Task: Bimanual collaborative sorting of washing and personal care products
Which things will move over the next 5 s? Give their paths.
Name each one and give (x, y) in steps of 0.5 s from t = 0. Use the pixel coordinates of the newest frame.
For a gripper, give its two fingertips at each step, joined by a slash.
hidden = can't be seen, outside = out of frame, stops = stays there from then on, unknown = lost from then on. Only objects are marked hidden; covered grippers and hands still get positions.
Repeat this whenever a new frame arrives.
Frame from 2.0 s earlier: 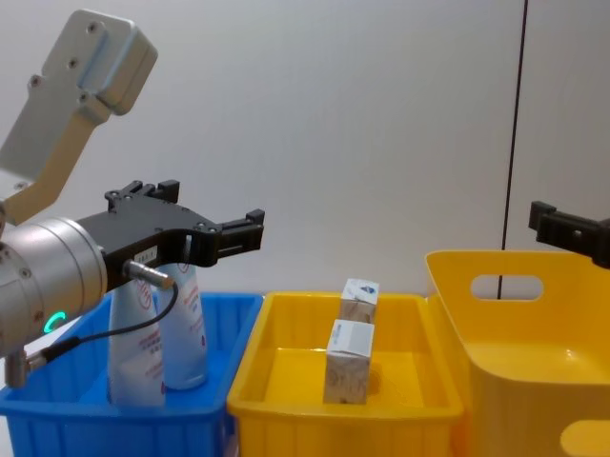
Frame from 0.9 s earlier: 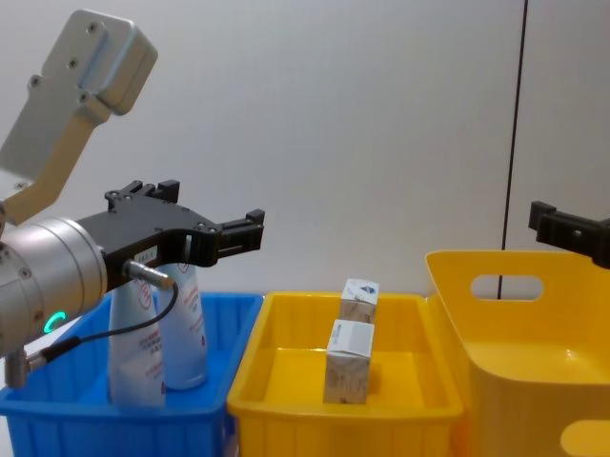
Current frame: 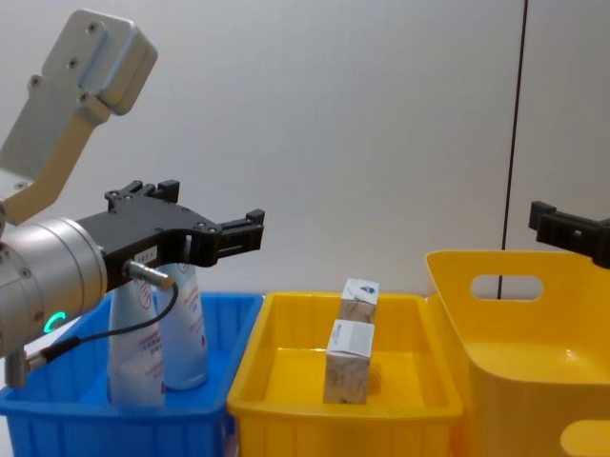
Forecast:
blue and white cleanser tube: (135, 329) (135, 329) (135, 329) (135, 329) (135, 329) (135, 329) (135, 330) (134, 330) (134, 330) (143, 324) (170, 286)
left gripper: (172, 191)/(256, 225) (161, 184)/(247, 218) (102, 195)/(197, 232) (69, 226)/(169, 261) (80, 239)/(177, 270) (82, 256)/(175, 285) (90, 268)/(171, 292) (107, 273)/(161, 290) (124, 279)/(152, 288) (143, 270)/(155, 275) (173, 227)/(184, 232)

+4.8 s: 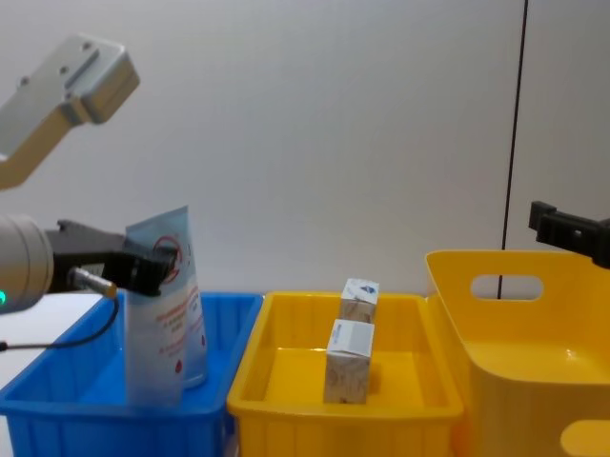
blue and white cleanser tube: (156, 313) (192, 246) (242, 162) (303, 105) (367, 61) (414, 35) (433, 23) (443, 30) (451, 41) (457, 50) (462, 57)
left gripper: (157, 253)/(169, 258) (195, 189)/(206, 192) (245, 109)/(255, 110) (305, 42)/(315, 41) outside outside outside outside outside outside outside
right gripper: (539, 215)/(608, 202) (539, 215)/(608, 202) (539, 215)/(608, 202) (539, 215)/(608, 202) (539, 215)/(608, 202) (539, 215)/(608, 202) (539, 215)/(608, 202) (539, 215)/(608, 202) (536, 201)/(608, 189) (531, 176)/(608, 167) (526, 142)/(603, 135)

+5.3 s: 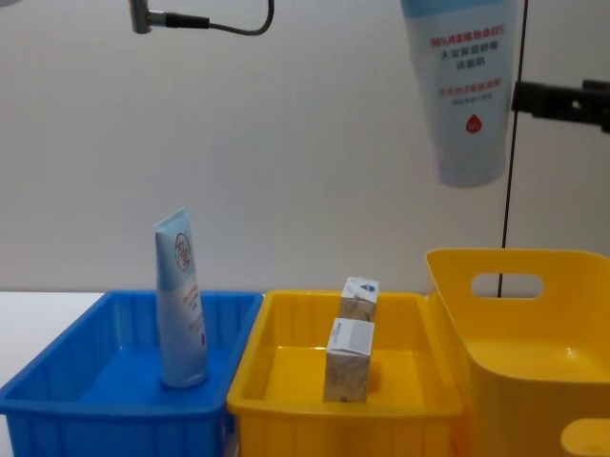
right gripper: (521, 96)/(591, 91) (550, 57)/(593, 43) outside outside outside (517, 26)/(562, 20) (493, 42)/(544, 27) (470, 57)/(525, 35) (451, 69)/(507, 42) (453, 67)/(496, 45) (455, 68)/(496, 49)

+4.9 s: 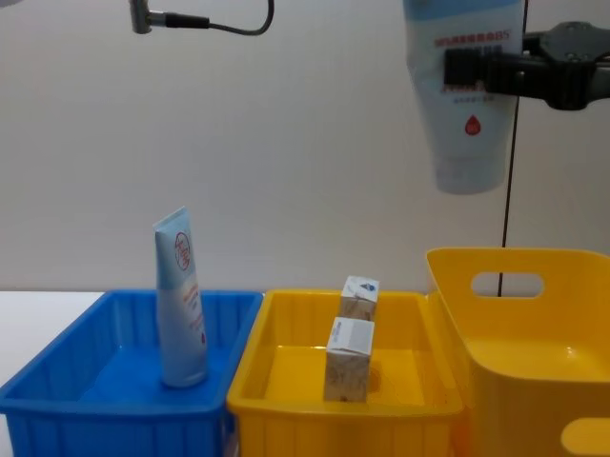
blue and white cleanser tube: (465, 60) (466, 66) (471, 73) (492, 85) (521, 111) (543, 170) (527, 247) (504, 309) (494, 307) (489, 305) (489, 305)
left gripper: outside outside outside (336, 1)/(384, 1) (307, 4)/(352, 6) (293, 12)/(339, 15) (288, 16)/(334, 19) stops
right gripper: (455, 67)/(496, 48) (455, 71)/(496, 54) (458, 78)/(498, 63) (480, 96)/(516, 84) (511, 127)/(543, 118) (532, 185)/(562, 180) (518, 230)/(560, 224) (498, 247)/(563, 237) (484, 247)/(564, 233) (487, 193)/(564, 180) (472, 185)/(545, 169)

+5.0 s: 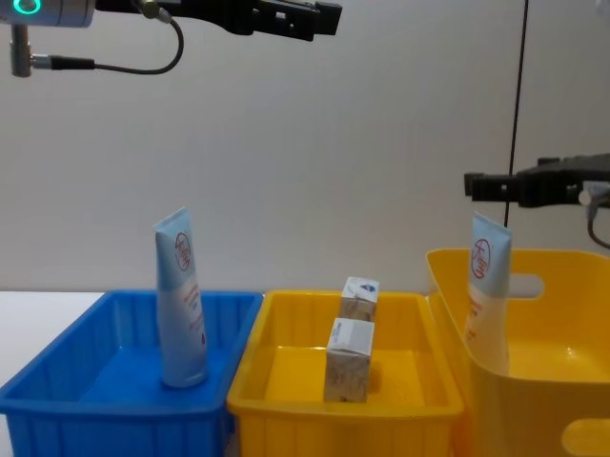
right gripper: (472, 185)/(545, 169) (427, 227)/(496, 202) (382, 268)/(446, 235) (355, 284)/(415, 249) (340, 302)/(395, 273) (326, 309)/(386, 291) (316, 314)/(380, 306) (316, 324)/(384, 317) (320, 332)/(390, 326) (322, 335)/(393, 329) (323, 336)/(394, 329)

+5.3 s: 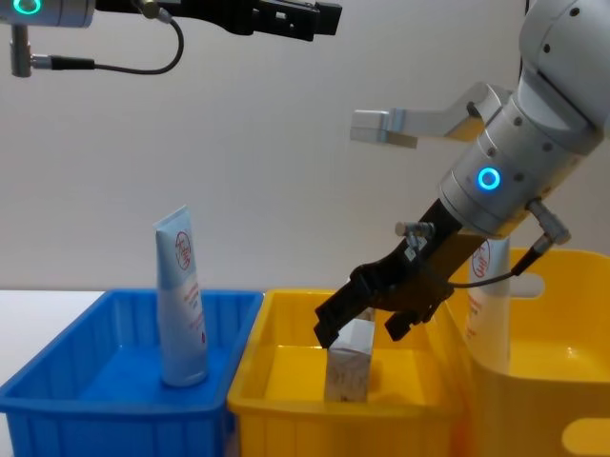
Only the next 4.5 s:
right gripper: (323, 336)/(395, 329) (324, 312)/(395, 305) (325, 299)/(396, 293) (325, 303)/(396, 298) (324, 308)/(396, 303) (324, 311)/(396, 307) (323, 308)/(396, 303) (327, 291)/(401, 283) (335, 277)/(411, 266) (335, 290)/(411, 273)

